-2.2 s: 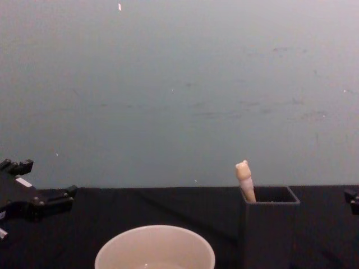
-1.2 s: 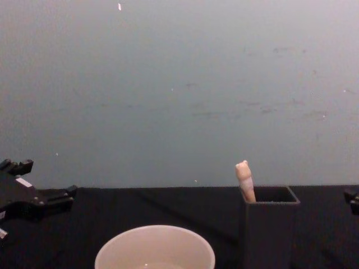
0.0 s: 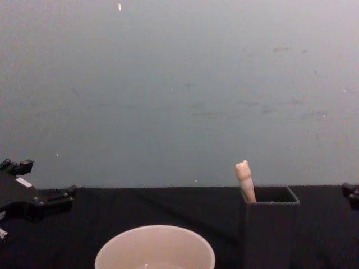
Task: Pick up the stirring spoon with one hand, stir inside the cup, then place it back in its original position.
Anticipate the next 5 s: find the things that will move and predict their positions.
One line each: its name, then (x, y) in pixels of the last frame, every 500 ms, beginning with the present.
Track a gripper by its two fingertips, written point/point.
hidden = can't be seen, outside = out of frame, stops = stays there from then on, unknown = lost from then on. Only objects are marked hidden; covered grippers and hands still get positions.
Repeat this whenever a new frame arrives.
metal spoon with beige handle: (256, 219) (256, 219) (256, 219) (256, 219) (256, 219) (256, 219) (256, 219) (256, 219) (256, 218) (257, 207) (260, 155)
robot's right gripper: (349, 190)/outside (324, 158)/outside (266, 173)/(304, 154) (231, 186)/(270, 165) (218, 188)/(257, 168) (214, 186)/(253, 168) (214, 186)/(253, 169) (220, 183)/(246, 171) (230, 179)/(239, 175) (233, 171)/(242, 167) (244, 102)/(253, 100)

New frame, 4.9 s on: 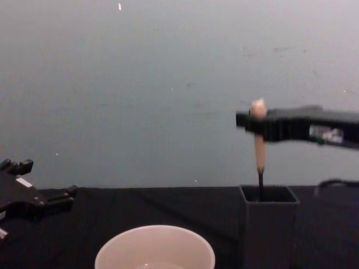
metal spoon with beige handle: (260, 166) (257, 110) (208, 117) (169, 177) (158, 205) (160, 213) (164, 221) (178, 228) (175, 222) (171, 217) (176, 218)
robot's right gripper: (241, 121)/(251, 118) (244, 60)/(254, 59) (193, 64)/(204, 63) (151, 127)/(162, 125) (135, 162)/(146, 159) (134, 174)/(144, 170) (152, 171)/(163, 167) (163, 180)/(173, 176) (131, 192)/(143, 187) (137, 174)/(148, 170) (166, 169)/(177, 165)

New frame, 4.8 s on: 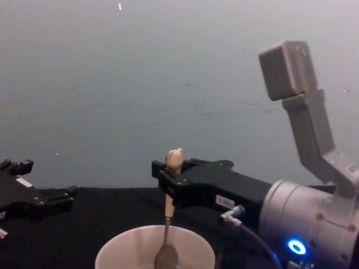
metal spoon with beige handle: (169, 214) (187, 225) (184, 248) (151, 252) (151, 232) (168, 229) (175, 238) (155, 244) (158, 227) (172, 187) (189, 141)
robot's right gripper: (158, 167)/(168, 164) (175, 175)/(185, 171) (173, 194)/(183, 189) (140, 200)/(151, 194) (131, 180)/(143, 175) (155, 179)/(166, 174) (162, 189)/(172, 183) (133, 197)/(144, 191) (139, 178)/(150, 173) (154, 159)/(164, 155) (173, 90)/(184, 88)

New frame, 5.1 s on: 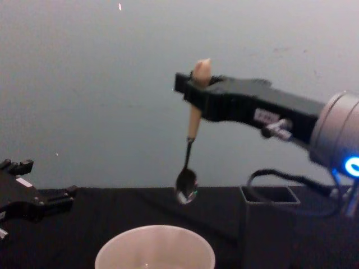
metal spoon with beige handle: (192, 132) (227, 135) (262, 137) (266, 173) (263, 202) (262, 211) (257, 214) (251, 216) stops
robot's right gripper: (182, 80)/(193, 78) (246, 54)/(257, 52) (257, 82)/(268, 80) (254, 127)/(264, 124) (251, 157)/(261, 155) (250, 169)/(260, 167) (247, 168)/(262, 165) (236, 170)/(271, 162) (232, 160)/(276, 150) (277, 92)/(323, 92) (307, 180)/(352, 174)

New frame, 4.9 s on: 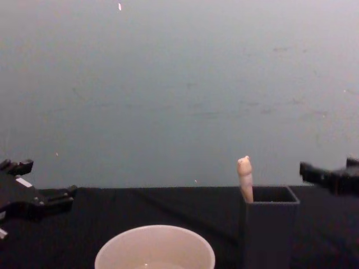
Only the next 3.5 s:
robot's right gripper: (305, 169)/(350, 163) (306, 200)/(351, 193) stops

